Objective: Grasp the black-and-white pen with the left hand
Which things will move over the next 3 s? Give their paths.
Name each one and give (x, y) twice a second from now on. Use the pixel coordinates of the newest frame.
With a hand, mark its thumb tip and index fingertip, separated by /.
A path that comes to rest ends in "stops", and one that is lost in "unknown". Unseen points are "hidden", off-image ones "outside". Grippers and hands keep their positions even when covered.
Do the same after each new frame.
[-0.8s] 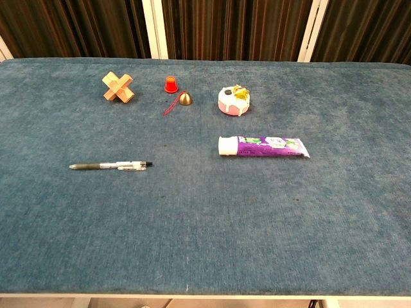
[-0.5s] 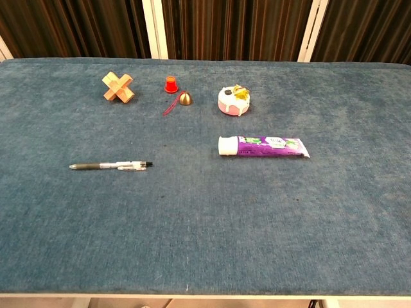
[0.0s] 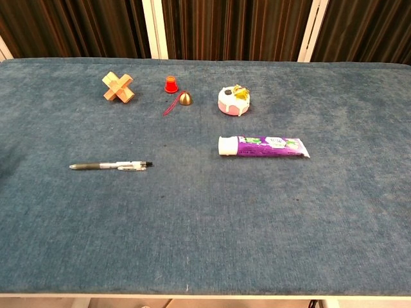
left robot hand: outside outside (81, 168)/(99, 140) (102, 176)/(114, 156) (113, 174)/(120, 162) (120, 167)/(126, 161) (119, 163)/(124, 158)

